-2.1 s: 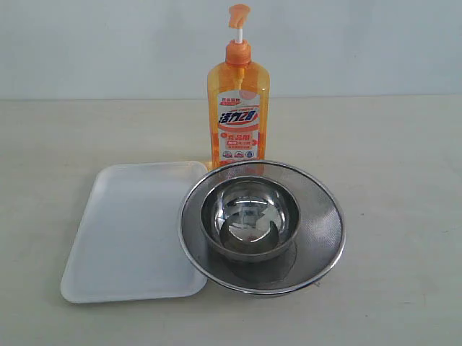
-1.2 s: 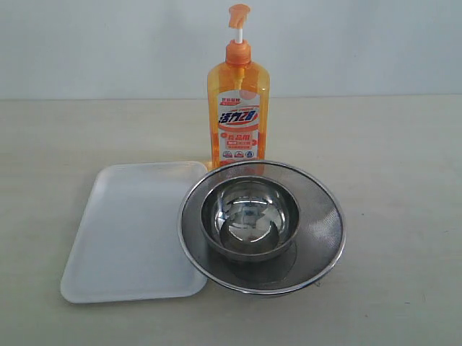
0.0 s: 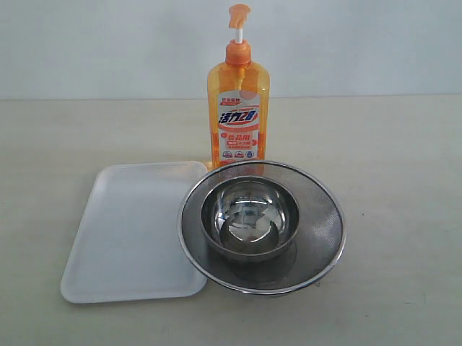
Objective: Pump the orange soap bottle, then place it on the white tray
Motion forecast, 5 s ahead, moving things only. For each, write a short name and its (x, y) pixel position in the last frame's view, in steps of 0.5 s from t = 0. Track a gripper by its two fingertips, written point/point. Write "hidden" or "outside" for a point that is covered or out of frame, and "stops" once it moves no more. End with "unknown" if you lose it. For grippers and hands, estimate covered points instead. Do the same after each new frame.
robot's right gripper: outside outside outside outside outside outside (333, 46)/(337, 45) (311, 61)/(311, 61) (315, 46)/(315, 46) (257, 83)/(296, 59) (239, 99)/(267, 63)

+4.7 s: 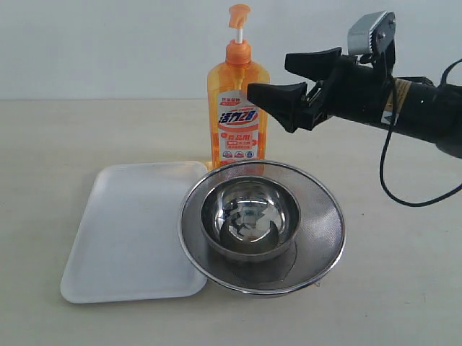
orange soap pump bottle: (238, 108) (238, 108) (238, 108) (238, 108) (237, 109) (234, 109) (235, 92) (270, 76) (348, 79) (418, 98) (437, 153)
robot's right gripper: (248, 90)/(283, 62) (245, 99)/(271, 63) (241, 105)/(263, 71) (224, 105)/(245, 71) (214, 103)/(237, 71) (218, 115)/(233, 97) (221, 107)/(238, 91) (226, 46)/(248, 28) (310, 23)/(348, 11) (407, 77)/outside (434, 133)/outside

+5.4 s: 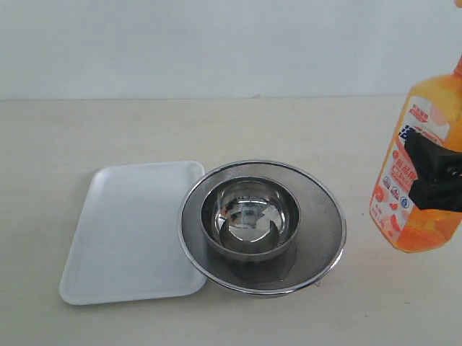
orange soap pump bottle: (429, 156) (399, 161) (391, 160) (371, 163) (364, 165) (362, 165) (361, 166) (361, 166) (361, 167) (360, 167) (358, 169)
robot's left gripper: outside outside outside outside outside outside outside outside (8, 140)/(10, 140) (113, 93)/(114, 94) (243, 46)/(245, 46)
robot's right gripper: (415, 136)/outside (367, 150)/(417, 139) (361, 154)/(411, 136) (338, 170)/(381, 142) (336, 172)/(379, 142) (336, 174)/(377, 142) (336, 176)/(376, 143) (336, 176)/(376, 143) (336, 177)/(375, 143) (335, 179)/(373, 143) (332, 181)/(369, 144)

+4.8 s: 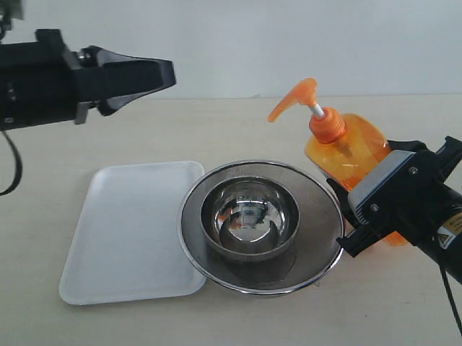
orange soap pump bottle: (358, 169) (357, 169) (359, 169) (364, 170) (366, 171) (368, 171) (363, 171) (350, 169) (352, 167) (358, 164) (360, 164)
robot's left gripper: (173, 74)/(175, 74) (292, 79)/(295, 79) (297, 86)/(299, 86) (302, 96)/(304, 96) (304, 97)/(307, 97) (306, 106)/(309, 106) (304, 92)/(307, 93) (283, 48)/(285, 49) (298, 89)/(300, 90) (309, 95)/(311, 95) (311, 96)/(314, 96)
robot's right gripper: (334, 180)/(371, 144) (332, 181)/(369, 144) (332, 181)/(369, 145) (337, 182)/(373, 145) (335, 182)/(372, 146) (338, 182)/(376, 147) (331, 181)/(369, 146) (322, 181)/(360, 145) (324, 179)/(363, 144) (328, 178)/(367, 144) (329, 178)/(368, 144)

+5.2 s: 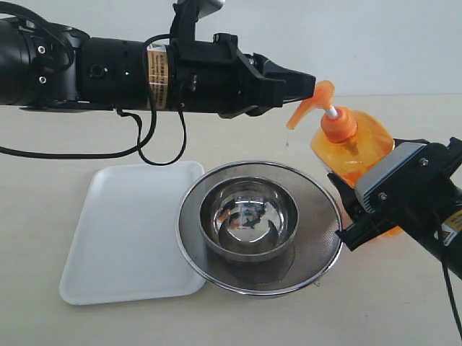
orange soap pump bottle: (360, 164) (365, 164) (365, 163) (364, 161) (385, 160) (390, 160) (391, 159) (385, 160) stops
robot's left gripper: (311, 97)/(314, 98) (316, 106)/(319, 106) (312, 98)/(315, 99) (229, 29)/(232, 30) (23, 41)/(25, 44) outside outside outside outside outside outside
robot's right gripper: (329, 178)/(368, 144) (332, 177)/(372, 144) (333, 175)/(374, 143) (334, 166)/(378, 140) (359, 152)/(407, 145) (364, 149)/(412, 146) (363, 149)/(411, 146) (355, 154)/(403, 146) stops

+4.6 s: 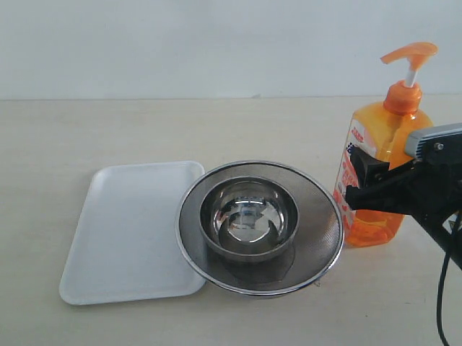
robot's right gripper: (355, 154)/(403, 146) (356, 154)/(403, 147) (356, 154)/(403, 147) (356, 154)/(403, 147) (356, 154)/(403, 147) (356, 154)/(403, 147) (356, 154)/(403, 147) (356, 154)/(403, 147) (357, 152)/(405, 147) (351, 154)/(409, 150) (335, 156)/(404, 156)

